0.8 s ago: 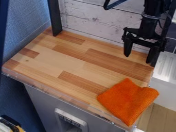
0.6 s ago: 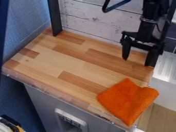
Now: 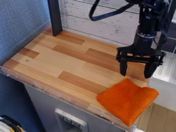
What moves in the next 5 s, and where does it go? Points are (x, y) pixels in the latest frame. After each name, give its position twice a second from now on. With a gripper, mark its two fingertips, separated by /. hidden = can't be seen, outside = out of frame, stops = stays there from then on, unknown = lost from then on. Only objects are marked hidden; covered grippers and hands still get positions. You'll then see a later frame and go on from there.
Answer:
robot gripper: (123, 76)/(147, 78) (121, 86)/(144, 85) (118, 95)/(141, 91) (118, 95)/(141, 92) (119, 95)/(141, 91) (116, 99)/(139, 95) (113, 101)/(137, 96) (111, 103)/(136, 99) (111, 104)/(135, 101) (115, 100)/(139, 97) (117, 98)/(141, 96)

